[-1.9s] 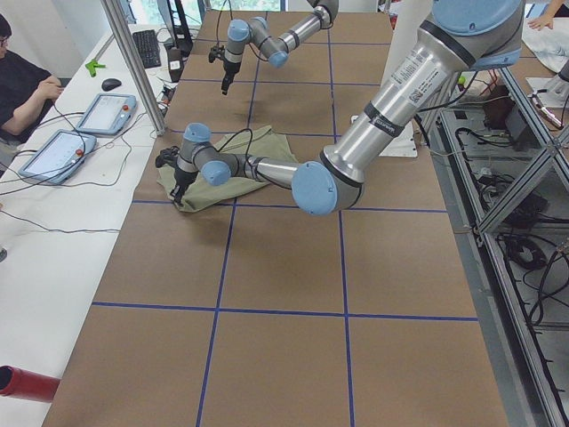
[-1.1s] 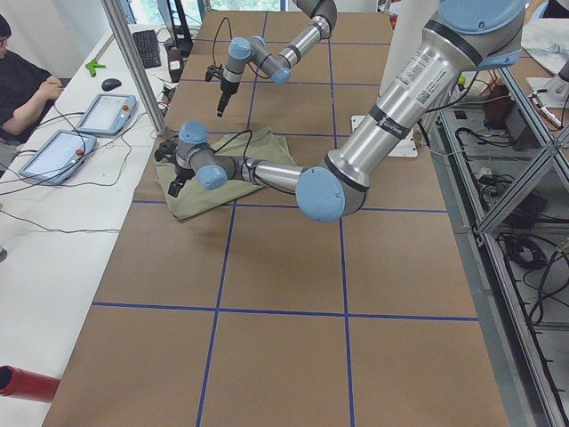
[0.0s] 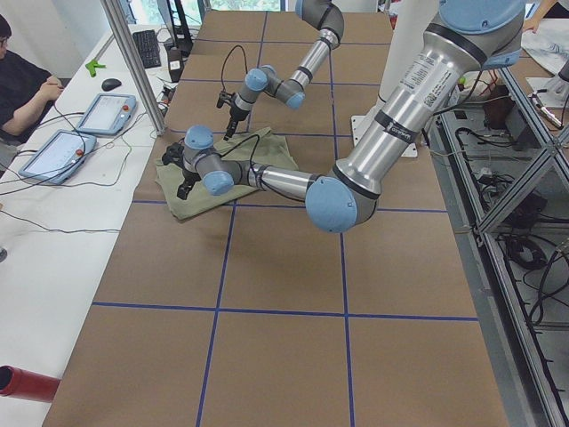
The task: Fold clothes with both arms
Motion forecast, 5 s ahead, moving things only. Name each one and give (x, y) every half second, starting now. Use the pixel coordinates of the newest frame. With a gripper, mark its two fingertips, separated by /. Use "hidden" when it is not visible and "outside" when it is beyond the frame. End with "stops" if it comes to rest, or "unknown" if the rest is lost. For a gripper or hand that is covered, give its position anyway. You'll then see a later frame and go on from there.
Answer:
olive green shirt: (226, 170) (226, 170) (226, 170) (232, 162) (244, 148) (256, 135) (259, 132) stops
robot's right gripper: (225, 139)/(227, 131) (226, 138)/(227, 134) (226, 137)/(226, 136) (226, 135)/(226, 135) (240, 121)/(240, 120) (270, 103)/(270, 103) (282, 100)/(282, 99) (279, 102)/(280, 94) (290, 106)/(291, 93) (300, 119)/(298, 105) (307, 121)/(303, 106)

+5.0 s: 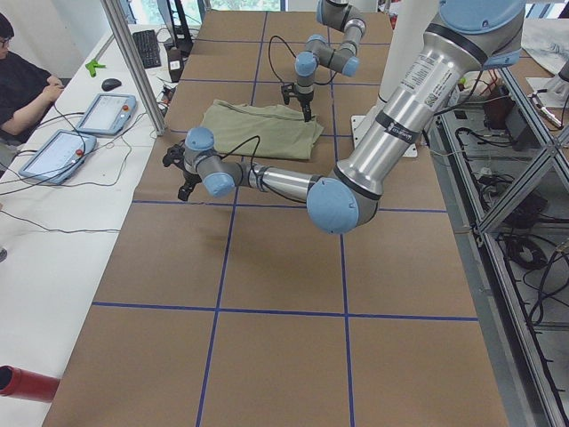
robot's right gripper: (307, 121)/(303, 106) (309, 121)/(305, 106) (304, 108)/(299, 92) (303, 98)/(299, 82) (301, 95)/(298, 80) (286, 107)/(282, 94) (282, 112)/(278, 98) (279, 102)/(275, 87) (271, 90)/(267, 75) (272, 103)/(268, 90) (285, 116)/(281, 105)

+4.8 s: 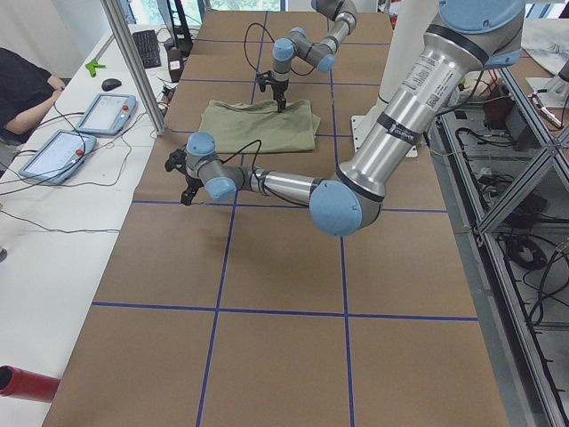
robot's right gripper: (279, 111)/(274, 98) (288, 118)/(284, 108) (284, 114)/(281, 107) (281, 110)/(280, 106) (279, 108)/(277, 104) (279, 108)/(277, 105) (280, 109)/(279, 106) (276, 102)/(276, 101) (276, 95)/(276, 95) (274, 95)/(273, 90) (257, 99)/(255, 86)

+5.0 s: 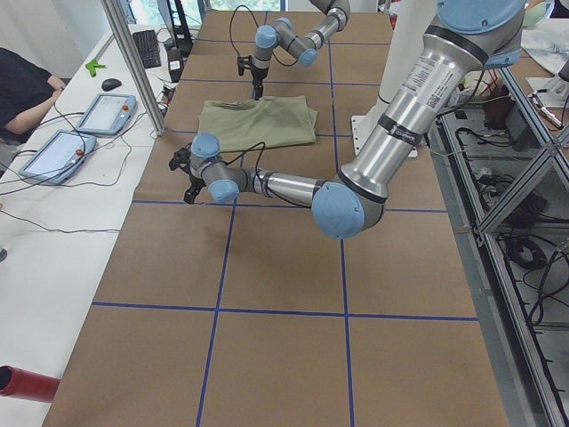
robot's left gripper: (191, 202)/(205, 185) (192, 201)/(205, 184) (192, 201)/(205, 184) (192, 200)/(205, 183) (191, 200)/(205, 183) (192, 200)/(205, 183) (192, 200)/(205, 183) (192, 198)/(205, 181) (217, 178)/(225, 159) (272, 155)/(272, 134) (302, 149)/(297, 131)
robot's right gripper: (256, 100)/(254, 86) (243, 105)/(241, 92) (244, 99)/(241, 85) (244, 94)/(240, 80) (240, 102)/(238, 88) (241, 108)/(239, 94) (243, 106)/(240, 91) (243, 94)/(238, 79) (243, 91)/(240, 79) (254, 83)/(256, 74) (259, 82)/(263, 76)

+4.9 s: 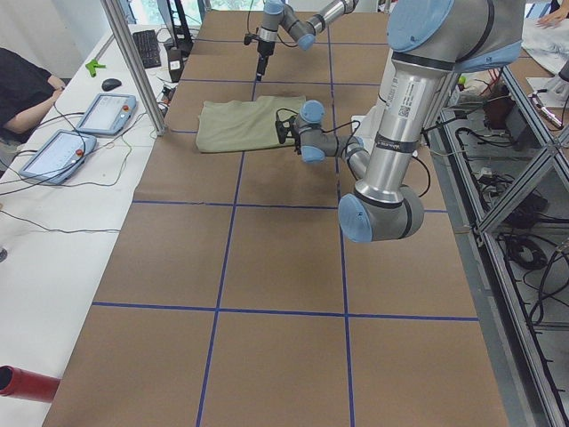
robot's left gripper: (298, 150)/(293, 131) (308, 146)/(301, 128) (312, 144)/(305, 128) (311, 141)/(306, 129) (310, 143)/(306, 132) (310, 139)/(309, 136) (311, 137)/(311, 136) (312, 129)/(312, 129) stops
robot's right gripper: (259, 81)/(262, 76) (260, 82)/(263, 77) (260, 83)/(264, 78) (260, 83)/(264, 78) (261, 83)/(264, 78) (261, 83)/(265, 78) (266, 84)/(274, 80) (281, 92)/(293, 90) (290, 100)/(301, 96) (294, 104)/(305, 99) (297, 105)/(308, 101)

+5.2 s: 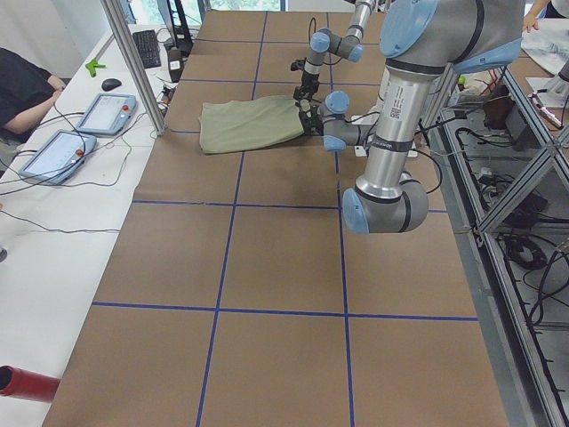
olive green shirt: (253, 124) (253, 124) (254, 123) (264, 119) (276, 118) (282, 121) (277, 125) (273, 127) stops
robot's left gripper: (313, 126)/(313, 125) (313, 127)/(313, 126) (313, 125)/(313, 125) (317, 117)/(317, 116) (327, 100)/(327, 99) (311, 105)/(311, 105) (275, 119)/(275, 118) (257, 132)/(257, 131) (253, 136)/(253, 135) (251, 139)/(251, 139) (251, 144)/(251, 132)
robot's right gripper: (297, 106)/(308, 101) (298, 106)/(307, 103) (302, 104)/(303, 104) (307, 92)/(308, 92) (321, 74)/(321, 74) (313, 79)/(314, 78) (290, 87)/(290, 87) (272, 95)/(273, 95) (267, 100)/(268, 100) (264, 103)/(265, 102) (259, 104)/(265, 100)

